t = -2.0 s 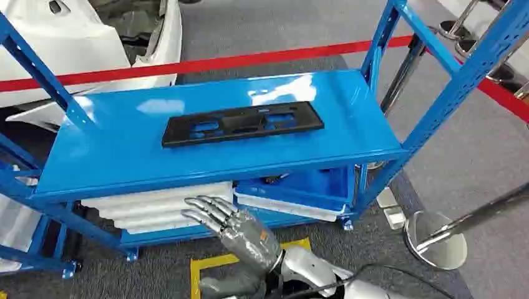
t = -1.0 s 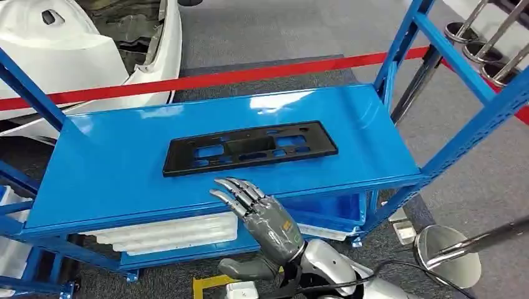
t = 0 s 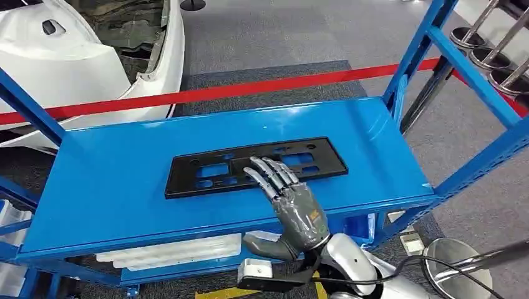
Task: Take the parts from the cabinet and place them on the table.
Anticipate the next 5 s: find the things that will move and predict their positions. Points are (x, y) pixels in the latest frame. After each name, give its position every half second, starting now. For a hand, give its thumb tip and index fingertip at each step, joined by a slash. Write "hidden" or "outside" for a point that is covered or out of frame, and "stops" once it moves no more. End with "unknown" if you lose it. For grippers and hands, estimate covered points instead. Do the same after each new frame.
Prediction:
right five-fingered robot hand: (244, 240)/(245, 169) (281, 219)/(287, 158) (292, 223)/(288, 166) (282, 225)/(276, 162) (278, 211)/(272, 156) (277, 195)/(270, 150) (277, 178)/(268, 145) (283, 181)/(276, 151) (289, 184)/(285, 158) (296, 186)/(293, 162) (302, 185)/(300, 156)

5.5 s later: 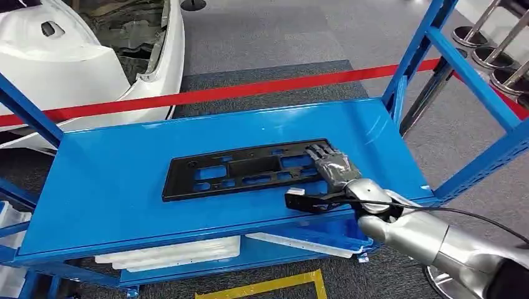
black plastic license plate holder: (254, 169) (254, 169) (254, 169) (254, 169) (252, 162) (250, 150) (250, 140) (206, 154) (151, 246) (135, 243) (125, 236)
right five-fingered robot hand: (309, 184)/(307, 150) (310, 183)/(306, 147) (311, 183)/(305, 144) (313, 179)/(308, 140) (321, 169)/(316, 146) (323, 165)/(318, 148) (328, 154)/(323, 135) (319, 154)/(308, 133) (300, 205)/(285, 183) (315, 206)/(300, 180) (327, 204)/(314, 176)

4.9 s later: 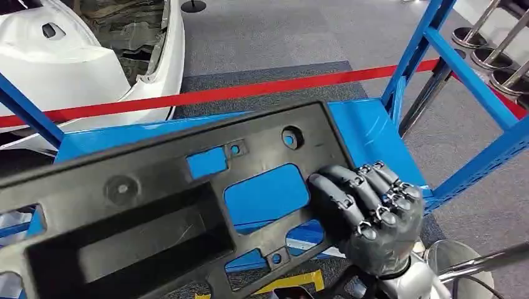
black plastic license plate holder: (122, 241) (137, 217) (152, 193) (163, 176) (169, 168) (179, 161) (170, 169) (173, 173) (168, 184) (178, 180) (181, 178)
right five-fingered robot hand: (326, 206)/(312, 178) (331, 195)/(318, 166) (336, 184)/(324, 154) (340, 176)/(328, 147) (341, 175)/(331, 146) (350, 177)/(341, 147) (342, 176)/(331, 147) (344, 178)/(333, 149) (341, 182)/(330, 152) (347, 183)/(336, 153) (348, 182)/(337, 152)

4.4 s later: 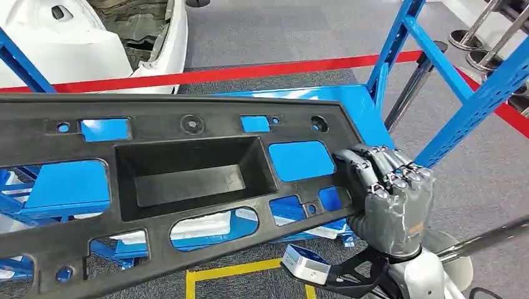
black plastic license plate holder: (178, 181) (180, 178) (183, 175) (177, 176) (183, 173) (182, 126) (188, 120) (189, 118) (187, 122) (187, 126) (186, 131)
right five-fingered robot hand: (346, 183)/(336, 154) (347, 182)/(337, 153) (348, 181)/(338, 152) (343, 179)/(332, 150) (348, 180)/(337, 150) (350, 172)/(341, 141) (356, 173)/(350, 143) (358, 173)/(353, 144) (357, 175)/(352, 145) (356, 178)/(351, 148) (355, 179)/(350, 149)

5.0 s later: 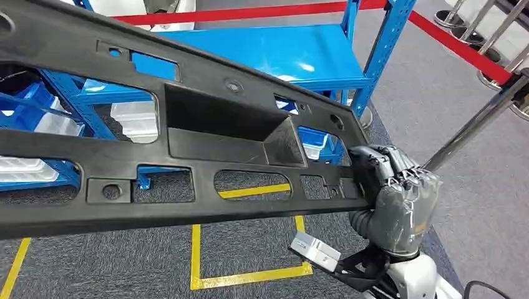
black plastic license plate holder: (186, 131) (185, 128) (183, 134) (180, 140) (181, 133) (175, 132) (174, 131) (175, 130) (176, 129) stops

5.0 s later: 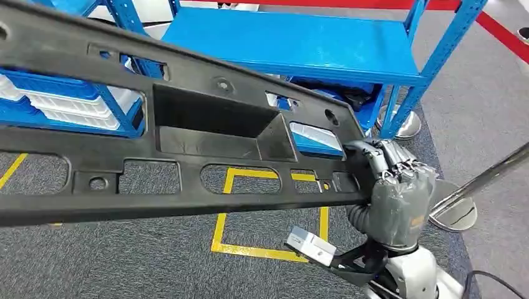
black plastic license plate holder: (175, 126) (179, 124) (183, 122) (186, 121) (179, 122) (179, 123) (183, 125) (185, 127) (185, 130) stops
right five-fingered robot hand: (351, 174)/(345, 145) (352, 174)/(345, 145) (352, 173)/(345, 144) (352, 172)/(344, 143) (347, 169)/(339, 141) (343, 169)/(335, 141) (342, 170)/(334, 143) (343, 173)/(334, 146) stops

